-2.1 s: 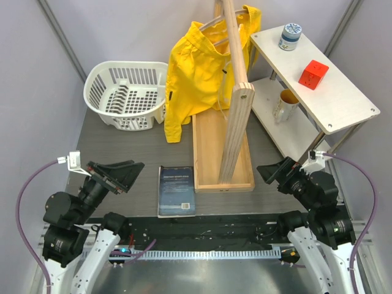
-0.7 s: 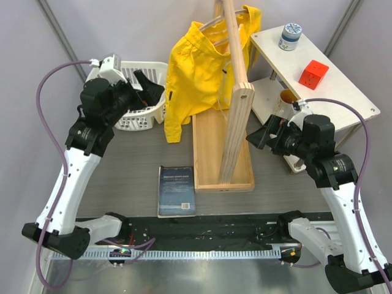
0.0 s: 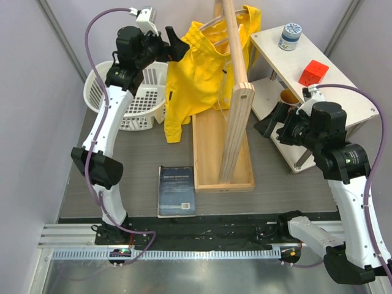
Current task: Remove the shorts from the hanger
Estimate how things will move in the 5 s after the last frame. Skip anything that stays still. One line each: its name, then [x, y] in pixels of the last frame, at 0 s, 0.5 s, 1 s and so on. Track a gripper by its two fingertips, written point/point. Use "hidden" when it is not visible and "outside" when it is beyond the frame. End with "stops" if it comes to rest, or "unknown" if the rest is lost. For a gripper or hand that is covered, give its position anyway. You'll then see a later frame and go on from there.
yellow shorts: [205, 70] [207, 70] [209, 71] [205, 76] [205, 80] [200, 79] [195, 79] [184, 99] [192, 131] [200, 142] [205, 149]
wooden hanger: [219, 29] [220, 30] [219, 32] [211, 33] [213, 32] [207, 31] [201, 30] [187, 50] [209, 97] [223, 112] [230, 122]
robot's left gripper: [170, 45]/[188, 45] [183, 42]/[191, 42] [196, 48]/[196, 48] [189, 43]/[190, 43] [191, 41]/[192, 41] [188, 40]/[188, 40] [178, 38]/[179, 38] [156, 66]/[157, 66] [183, 101]/[183, 101] [196, 112]/[196, 112] [205, 119]/[206, 119]
robot's right gripper: [256, 124]/[277, 130] [255, 119]/[277, 123] [257, 120]/[279, 123] [255, 120]/[277, 123] [255, 119]/[277, 122] [255, 119]/[277, 122] [253, 120]/[275, 123] [248, 113]/[269, 118] [243, 106]/[262, 113] [240, 103]/[259, 111] [237, 105]/[251, 111]

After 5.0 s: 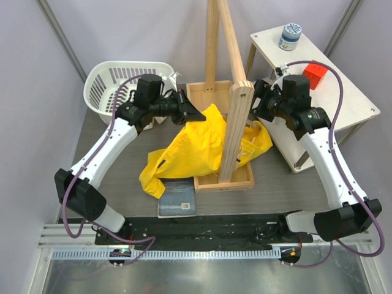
yellow shorts: [205, 149] [206, 148] [206, 148] [208, 147] [208, 148] [208, 149] [205, 148] [202, 148] [205, 157] [204, 160] [184, 152]
wooden hanger: [230, 123] [233, 121] [233, 122] [235, 120] [235, 120] [235, 121] [234, 122] [231, 115] [224, 110] [216, 95] [221, 94]
robot's left gripper: [205, 119]/[206, 119] [206, 118]/[207, 118] [205, 119]/[205, 118] [194, 112]/[206, 110] [207, 111]/[219, 111] [216, 112]/[217, 112] [193, 107]/[193, 107] [182, 108]/[183, 108] [211, 117]/[211, 116] [203, 128]/[203, 128] [169, 119]/[169, 119]
robot's right gripper: [237, 105]/[251, 111] [230, 106]/[244, 112] [231, 111]/[234, 112] [234, 107]/[238, 107] [234, 109]/[237, 109] [234, 111]/[237, 111] [241, 116]/[244, 117] [243, 104]/[246, 106] [229, 98]/[231, 100] [224, 83]/[226, 86] [228, 76]/[230, 79]

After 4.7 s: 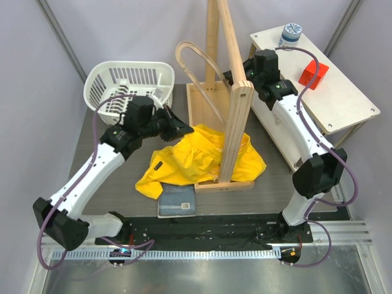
yellow shorts: [202, 159] [175, 148] [140, 132] [100, 139] [107, 146] [126, 158] [127, 168] [129, 169] [129, 170] [130, 170] [122, 163]
wooden hanger: [216, 88] [223, 97] [231, 111] [234, 118] [234, 120] [234, 123] [233, 126] [233, 129] stops
robot's left gripper: [192, 130]/[192, 129] [152, 110]/[153, 109] [102, 89]/[102, 89] [57, 78]/[57, 78] [111, 66]/[111, 66] [98, 94]/[99, 93] [101, 152]/[102, 151] [113, 168]/[123, 148] [126, 180]/[135, 161] [131, 185]/[138, 168] [123, 165]/[124, 164]
robot's right gripper: [223, 76]/[225, 79] [233, 83]/[235, 86] [242, 94]/[246, 96] [241, 101]/[244, 103] [241, 102]/[244, 104] [240, 104]/[244, 106] [238, 108]/[242, 110] [238, 112]/[241, 113] stops

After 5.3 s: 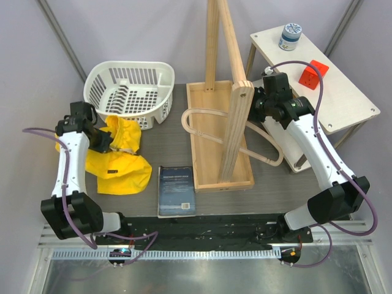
yellow shorts: [111, 156] [104, 114] [115, 61] [120, 46] [119, 85] [124, 97] [131, 101] stops
robot's left gripper: [113, 149]/[113, 148] [101, 99]/[101, 97] [95, 26]/[95, 24] [103, 27]/[103, 26] [115, 73]/[116, 72] [126, 86]/[127, 82] [129, 81]/[138, 60] [174, 98]/[187, 83] [202, 103]/[213, 96] [211, 109]/[221, 103] [221, 113]/[222, 112]

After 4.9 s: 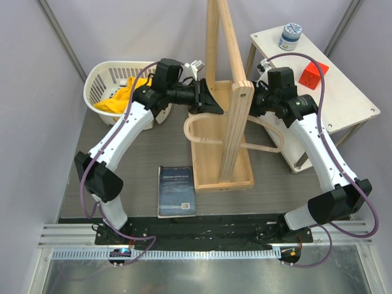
wooden hanger: [234, 127] [233, 124] [228, 118] [201, 103] [195, 74] [204, 60] [219, 70] [217, 72] [217, 77] [216, 77] [226, 75]
robot's left gripper: [220, 113]/[223, 111] [221, 114]/[223, 112] [214, 110]/[214, 110] [185, 99]/[185, 99] [172, 69]/[172, 68] [184, 61]/[185, 61] [203, 71]/[203, 71] [202, 73]/[202, 73] [202, 78]/[202, 79] [199, 80]/[201, 82] [174, 73]/[196, 86]
robot's right gripper: [235, 109]/[238, 110] [234, 106]/[238, 107] [229, 102]/[246, 107] [236, 94]/[255, 104] [242, 90]/[261, 101] [242, 90]/[261, 101] [242, 96]/[260, 107] [243, 106]/[261, 117] stops

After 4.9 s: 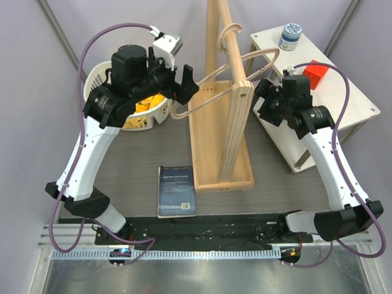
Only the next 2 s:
robot's left gripper: [178, 74]/[199, 88] [120, 101]/[145, 92] [131, 139]/[146, 122] [155, 163]/[164, 147] [166, 169]/[168, 163]
robot's right gripper: [242, 104]/[260, 115] [240, 106]/[258, 117] [236, 120]/[253, 131] [237, 146]/[253, 156] [240, 168]/[252, 174]

